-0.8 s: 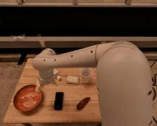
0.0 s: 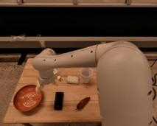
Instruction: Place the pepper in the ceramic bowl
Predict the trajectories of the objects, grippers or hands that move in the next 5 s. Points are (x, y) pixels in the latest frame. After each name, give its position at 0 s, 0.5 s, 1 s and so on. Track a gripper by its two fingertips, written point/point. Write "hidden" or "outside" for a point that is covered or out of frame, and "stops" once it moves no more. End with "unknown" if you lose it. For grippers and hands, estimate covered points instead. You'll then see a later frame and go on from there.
dark red pepper: (83, 103) (83, 103) (83, 103) (83, 103) (83, 103) (83, 103) (83, 103) (83, 103) (83, 103) (82, 103) (80, 101)
robot's right gripper: (56, 87)/(38, 94) (56, 87)/(38, 94) (56, 87)/(38, 94) (56, 87)/(38, 94) (58, 87)/(40, 94) (72, 91)/(55, 95) (85, 96)/(68, 98) (90, 101)/(73, 101) (91, 106)/(74, 104) (87, 106)/(77, 105) (80, 102)/(79, 102)

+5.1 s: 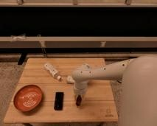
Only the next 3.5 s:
dark red pepper: (79, 100) (69, 94) (59, 91) (50, 91) (42, 91) (36, 92) (33, 95) (32, 99)
robot's right gripper: (78, 100)/(77, 100) (68, 93)/(67, 94) (58, 91)/(57, 92) (49, 91)/(48, 92) (40, 91)/(39, 92) (37, 91)/(32, 95) (37, 89)/(24, 103) (36, 91)/(23, 106)

